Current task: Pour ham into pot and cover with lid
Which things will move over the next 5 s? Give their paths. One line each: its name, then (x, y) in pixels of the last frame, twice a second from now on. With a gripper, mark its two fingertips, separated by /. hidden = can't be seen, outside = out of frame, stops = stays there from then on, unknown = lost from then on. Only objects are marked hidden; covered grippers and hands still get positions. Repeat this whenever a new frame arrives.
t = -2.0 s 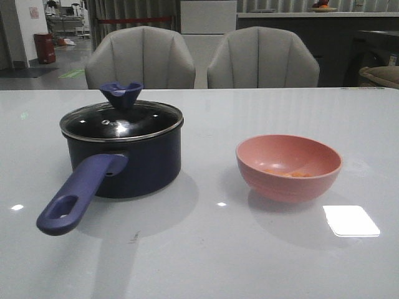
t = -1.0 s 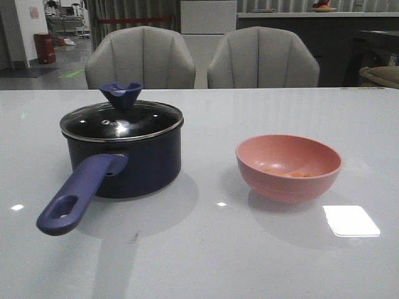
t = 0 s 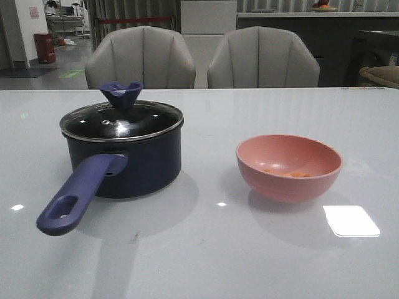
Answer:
glass lid with blue knob: (122, 117) (122, 117) (122, 117) (122, 117) (122, 117) (122, 117) (122, 117) (121, 116) (93, 96) (41, 95) (7, 162)
left gripper: outside outside outside (0, 45)/(52, 47) (47, 65)/(110, 65) (91, 85)/(150, 86) (96, 100)/(152, 102) (101, 101)/(150, 101) (72, 79)/(122, 80) (33, 50)/(84, 51) outside

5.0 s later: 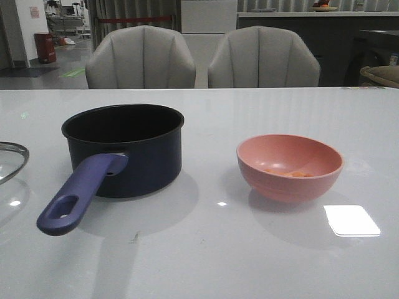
glass lid with blue knob: (7, 162) (8, 169) (9, 176) (10, 181) stops
right gripper: outside outside outside outside outside outside outside outside (383, 105)/(398, 109) (324, 155)/(360, 159) (317, 164)/(338, 170)

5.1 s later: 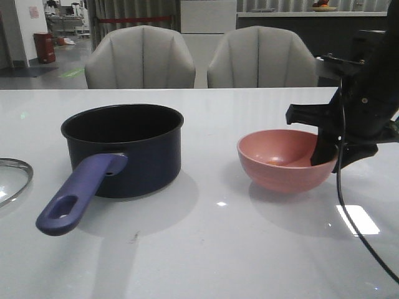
pink bowl: (287, 160) (231, 96) (146, 51) (120, 51) (120, 65) (117, 60) (139, 40) (176, 45) (229, 95) (282, 145) (304, 167)
orange ham slices: hidden hidden hidden (125, 80) (132, 110) hidden hidden hidden hidden hidden hidden
right gripper: (316, 165)/(333, 172) (259, 97)/(276, 105) (177, 51)/(192, 59) (147, 58)/(160, 68) (139, 92)/(151, 101) (129, 87)/(141, 97) (161, 47)/(177, 56) (206, 37)/(226, 44) (253, 87)/(278, 91) (300, 136)/(330, 138) outside

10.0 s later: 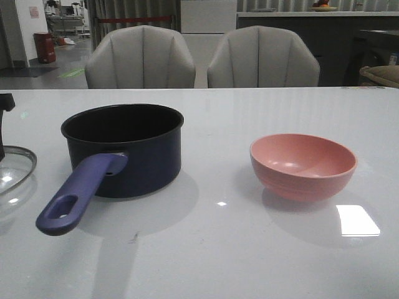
glass lid with blue knob: (11, 169) (20, 91) (114, 102) (117, 103) (115, 107) (115, 109) (117, 113) (119, 117) stops
left gripper: (0, 160)/(1, 160) (0, 77)/(41, 78) (91, 88)/(138, 91) (94, 90)/(142, 93) (92, 93)/(139, 98) (93, 95)/(139, 101) (95, 96)/(143, 102) (97, 97)/(148, 101) (95, 61)/(145, 64) outside outside

